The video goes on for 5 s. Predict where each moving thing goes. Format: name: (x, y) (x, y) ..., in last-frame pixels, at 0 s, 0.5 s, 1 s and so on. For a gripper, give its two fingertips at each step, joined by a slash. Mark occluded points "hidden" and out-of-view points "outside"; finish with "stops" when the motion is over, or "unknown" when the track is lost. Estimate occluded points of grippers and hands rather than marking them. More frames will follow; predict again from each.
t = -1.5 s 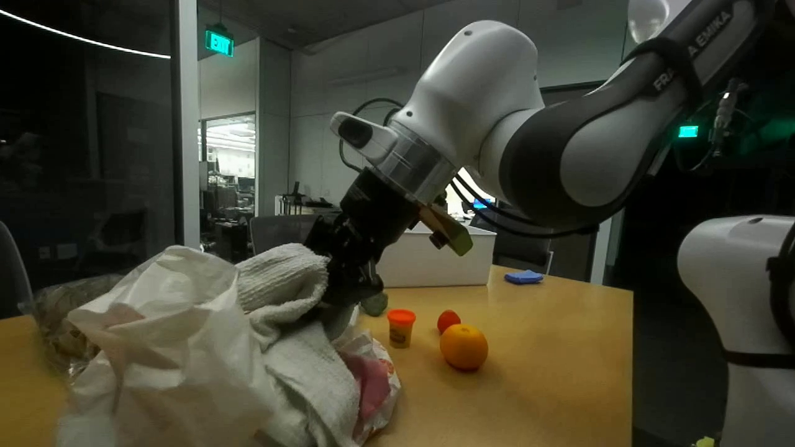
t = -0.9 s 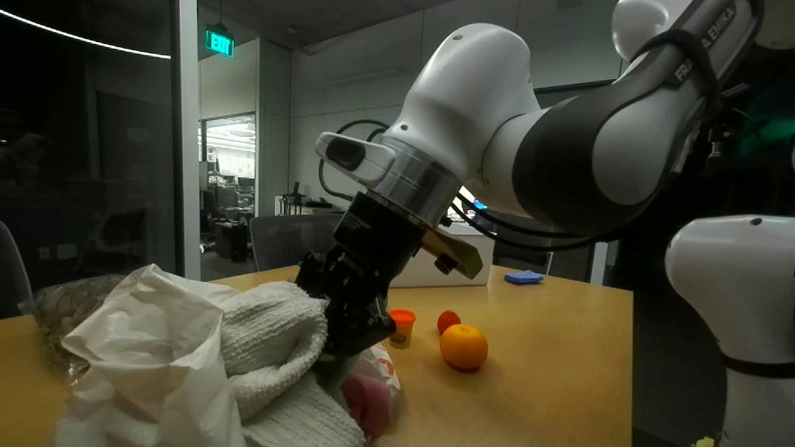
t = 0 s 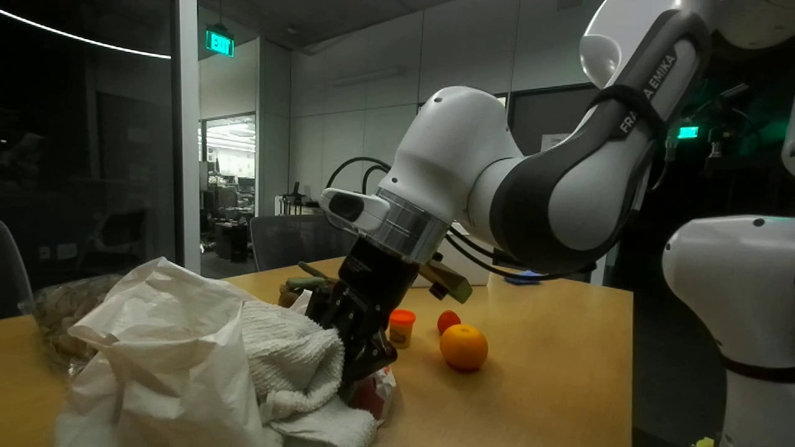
gripper: (307, 383)/(315, 396) (315, 374)/(344, 412) (313, 328)/(348, 371) (293, 266)/(323, 306) (315, 238)/(326, 266) (325, 250)/(334, 276) (338, 265)/(331, 282) (349, 309)/(340, 331) (348, 332)/(341, 358) (332, 344)/(328, 362) (322, 345)/(321, 346)

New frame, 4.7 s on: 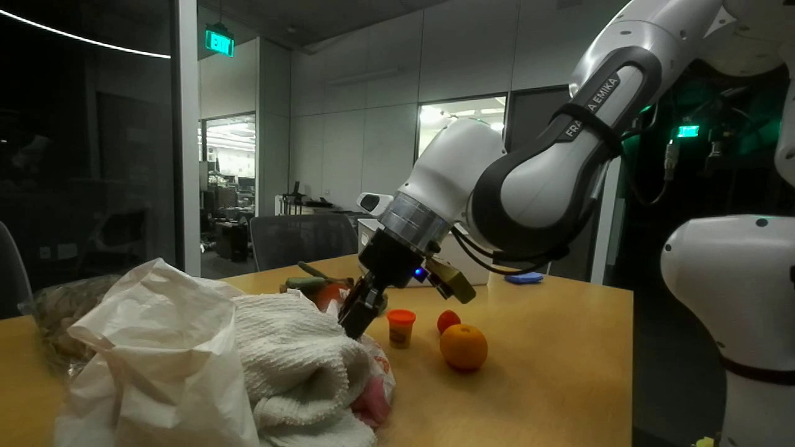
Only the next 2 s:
white knitted towel: (299, 370) (303, 369) (309, 369) (318, 374) (327, 379)
white and red plastic bag: (207, 359) (206, 358) (214, 355) (227, 347) (241, 339)
gripper: (327, 345)/(324, 358) (321, 340)/(321, 341) (345, 330)/(345, 331) (374, 301)/(373, 303) (382, 246)/(382, 247)

